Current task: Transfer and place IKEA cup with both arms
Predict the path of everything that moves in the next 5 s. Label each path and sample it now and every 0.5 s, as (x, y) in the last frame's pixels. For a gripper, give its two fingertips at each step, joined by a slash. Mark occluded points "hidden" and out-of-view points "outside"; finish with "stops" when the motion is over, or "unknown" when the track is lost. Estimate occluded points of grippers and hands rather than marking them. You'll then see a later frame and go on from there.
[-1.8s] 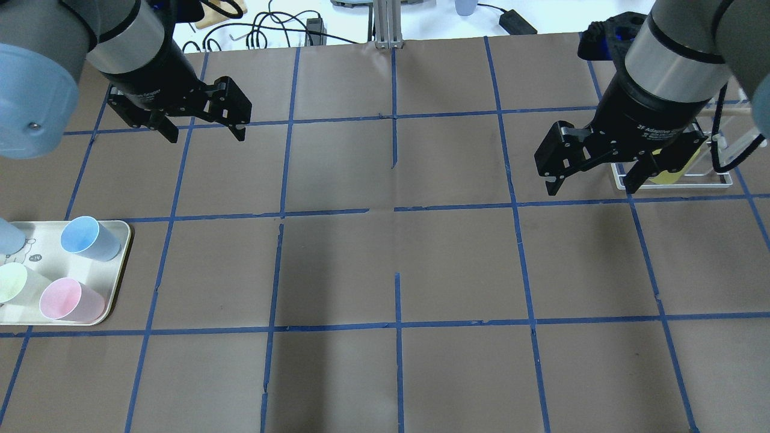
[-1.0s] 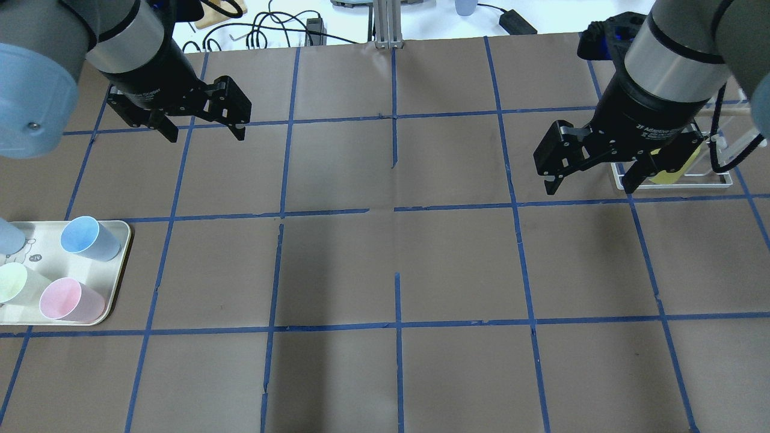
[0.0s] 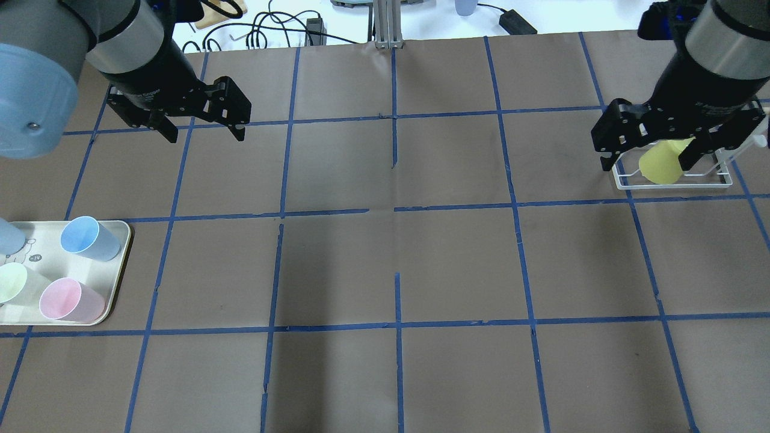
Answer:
yellow cup: (669, 158) (669, 158) (669, 158) (669, 158) (669, 158) (669, 158) (669, 158) (666, 160) (668, 158) (686, 148) (700, 137)
robot's right gripper: (629, 158)/(699, 156) (656, 136)/(714, 131) (663, 138)/(715, 132) (661, 139)/(710, 131) (659, 142)/(706, 134) (653, 147)/(699, 140) (653, 148)/(697, 141) (658, 148)/(691, 143) (661, 147)/(693, 142) (679, 139)/(713, 132) (699, 125)/(736, 118)

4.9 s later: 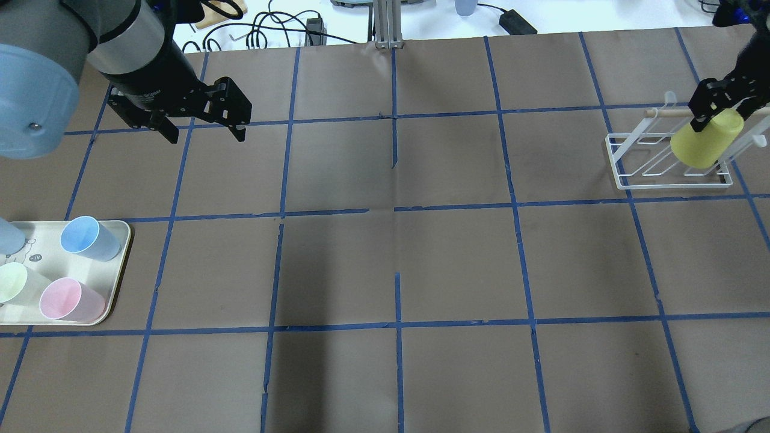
yellow cup: (706, 137) (648, 134) (564, 121) (469, 91) (411, 73) (380, 72) (369, 75) (360, 79) (354, 82) stops
robot's left gripper: (179, 138)/(240, 136) (180, 139)/(241, 137) (186, 142)/(243, 130) (226, 144)/(262, 107) (276, 138)/(292, 86) (299, 102)/(298, 40) (321, 79)/(315, 12) (337, 81)/(335, 17) (343, 76)/(342, 27) (348, 62)/(348, 39) (348, 56)/(348, 44)
robot's right gripper: (697, 126)/(734, 119) (674, 121)/(710, 116) (567, 102)/(592, 112) (461, 63)/(477, 87) (424, 50)/(428, 88) (399, 51)/(401, 94) (384, 58)/(387, 101) (375, 61)/(379, 105) stops

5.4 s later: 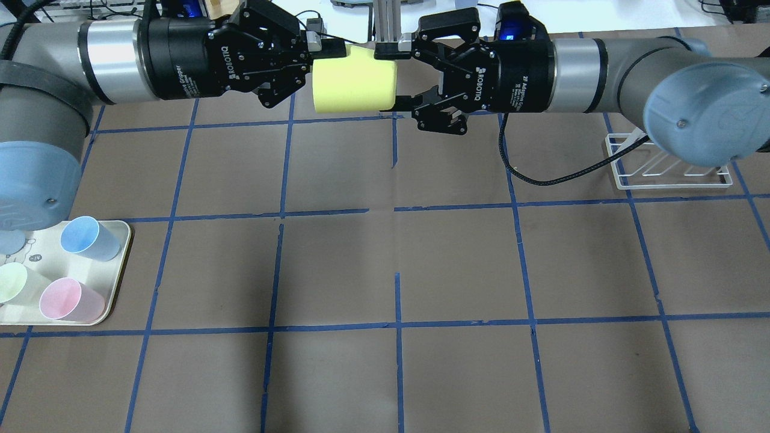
yellow cup: (354, 81) (353, 78) (338, 108) (276, 158) (188, 180) (89, 181) (29, 197) (34, 219) (40, 239) stops
robot's left gripper: (347, 51)/(347, 49) (346, 50)/(346, 48) (337, 75)/(338, 73) (284, 147)/(285, 146) (207, 170)/(209, 170) (99, 173)/(101, 174) (34, 197)/(35, 197) (34, 219)/(35, 219) (45, 229)/(52, 230) (14, 219)/(49, 224) outside/(28, 190)
robot's right gripper: (376, 56)/(380, 102) (395, 36)/(398, 105) (463, 53)/(472, 113) (515, 99)/(553, 142) (565, 135)/(626, 158) (550, 150)/(616, 166) (545, 166)/(611, 179) (541, 168)/(607, 179) (545, 168)/(611, 175) stops

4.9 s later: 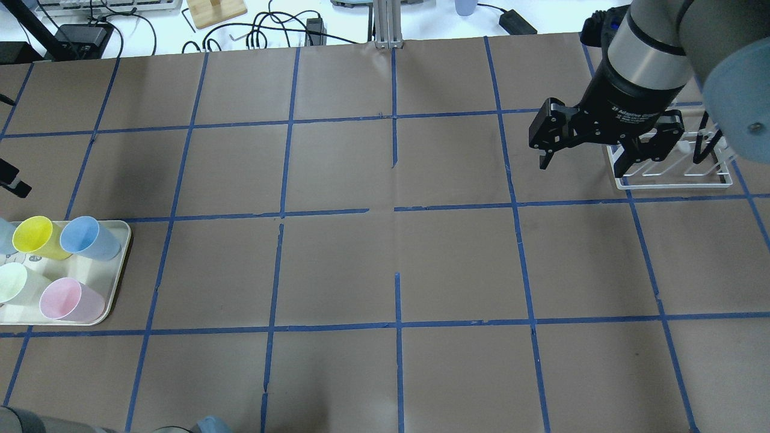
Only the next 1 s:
robot's left gripper: outside/(26, 195) (36, 154)/(86, 159) (122, 146)/(180, 149)

